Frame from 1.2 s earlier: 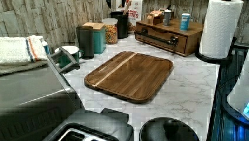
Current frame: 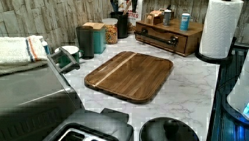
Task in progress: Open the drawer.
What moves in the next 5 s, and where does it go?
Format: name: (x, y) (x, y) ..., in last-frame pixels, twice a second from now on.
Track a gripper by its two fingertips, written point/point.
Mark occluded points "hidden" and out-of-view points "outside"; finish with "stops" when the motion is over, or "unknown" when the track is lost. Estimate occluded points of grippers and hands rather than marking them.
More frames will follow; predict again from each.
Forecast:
black robot gripper: (116, 12)/(134, 12) (126, 15)/(141, 13) (133, 19)/(147, 15) (141, 23)/(154, 17) (141, 27)/(153, 21) (140, 31)/(151, 25) (145, 36)/(155, 29) (148, 40)/(158, 33) (146, 41)/(157, 34) (147, 43)/(157, 36) (146, 48)/(157, 40)

